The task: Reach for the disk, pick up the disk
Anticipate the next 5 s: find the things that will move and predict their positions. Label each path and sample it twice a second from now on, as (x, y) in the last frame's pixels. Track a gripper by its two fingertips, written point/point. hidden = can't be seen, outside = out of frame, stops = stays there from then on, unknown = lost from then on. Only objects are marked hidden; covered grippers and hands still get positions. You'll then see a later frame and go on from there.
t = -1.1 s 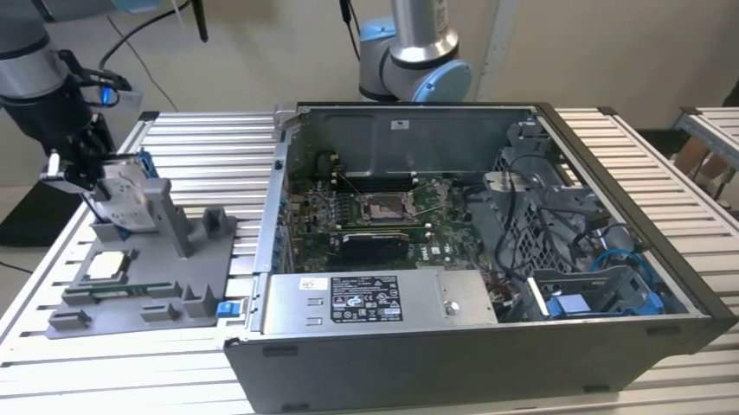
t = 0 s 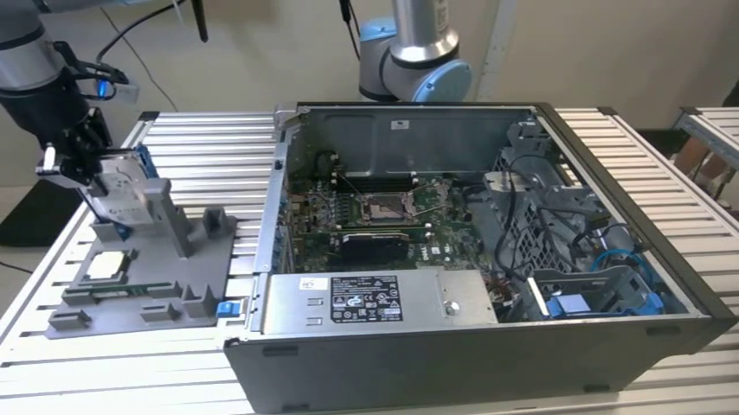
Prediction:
hard disk in blue caddy: (124, 191) (122, 188) (121, 184) (119, 182) (118, 179) (116, 175) (114, 172) (112, 168) (110, 164) (108, 161) (107, 156)
gripper: (106, 194)/(106, 194) (104, 191)/(104, 191) (103, 189)/(103, 189) (101, 186)/(101, 186) (100, 183)/(100, 183) (98, 180)/(98, 180) (96, 176)/(96, 176) (94, 173)/(94, 173) (92, 169)/(92, 169) (90, 166)/(90, 166) (88, 163)/(88, 163)

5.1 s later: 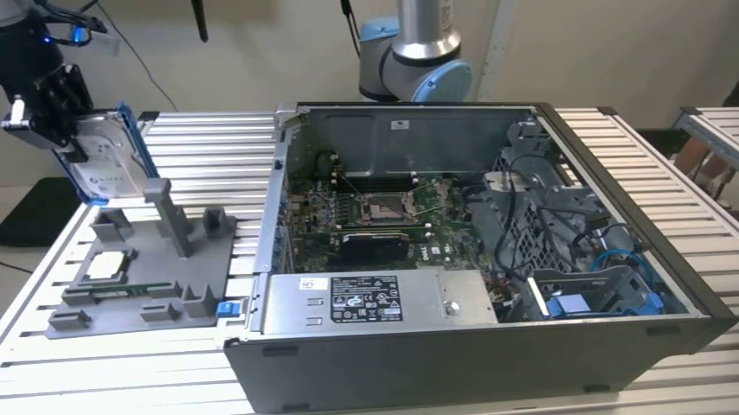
hard disk in blue caddy: (106, 156) (105, 153) (103, 150) (100, 145) (99, 142) (97, 138) (95, 135) (94, 132) (92, 128) (90, 123) (88, 119)
gripper: (88, 162)/(88, 162) (86, 159)/(86, 159) (84, 156)/(84, 156) (83, 152)/(83, 152) (81, 149)/(81, 149) (79, 146)/(79, 146) (78, 143)/(78, 143) (76, 139)/(76, 139) (74, 136)/(74, 136) (72, 132)/(72, 132) (70, 127)/(70, 127)

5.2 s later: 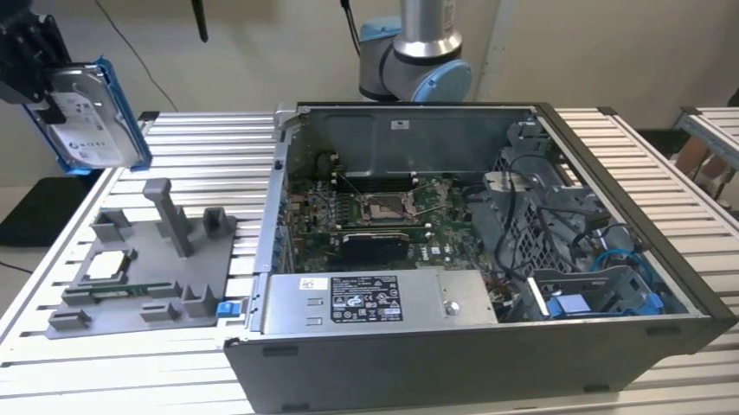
hard disk in blue caddy: (87, 118) (83, 112) (80, 106) (77, 99) (73, 92) (68, 84) (64, 74) (62, 70) (62, 68) (70, 68) (78, 68)
gripper: (69, 126)/(69, 126) (66, 121)/(66, 121) (63, 114)/(63, 114) (59, 108)/(59, 108) (55, 102)/(55, 102) (51, 94)/(51, 94) (46, 85)/(46, 85) (44, 80)/(44, 80) (44, 80)/(44, 80) (51, 80)/(51, 80) (63, 80)/(63, 80)

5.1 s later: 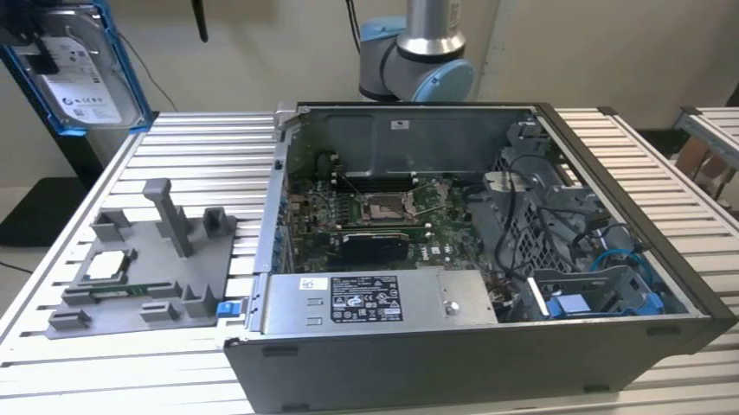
hard disk in blue caddy: (80, 68) (89, 68) (97, 68) (105, 68) (117, 68) (129, 68) (140, 68) (154, 68) (169, 68) (183, 68) (197, 68)
gripper: (65, 80)/(65, 80) (75, 79)/(75, 79) (83, 79)/(83, 79) (92, 79)/(92, 79) (105, 79)/(105, 79) (119, 79)/(119, 79) (132, 79)/(132, 79) (146, 78)/(146, 78) (160, 78)/(160, 78) (176, 78)/(176, 78) (190, 78)/(190, 78)

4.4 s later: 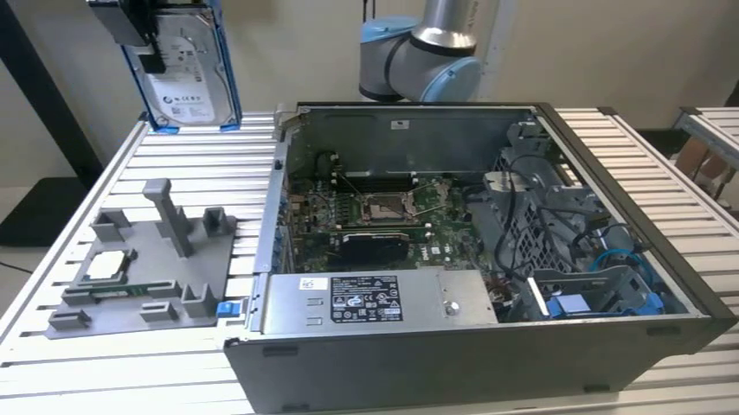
hard disk in blue caddy: (180, 68) (194, 68) (208, 68) (221, 67) (238, 67) (256, 67) (265, 65) (274, 63) (283, 61) (292, 59) (294, 53)
gripper: (172, 78)/(172, 78) (187, 78)/(187, 78) (201, 78)/(201, 78) (213, 77)/(213, 77) (233, 77)/(233, 77) (251, 77)/(251, 77) (264, 77)/(264, 77) (275, 76)/(275, 76) (282, 74)/(282, 74) (287, 70)/(287, 70) (289, 65)/(289, 65)

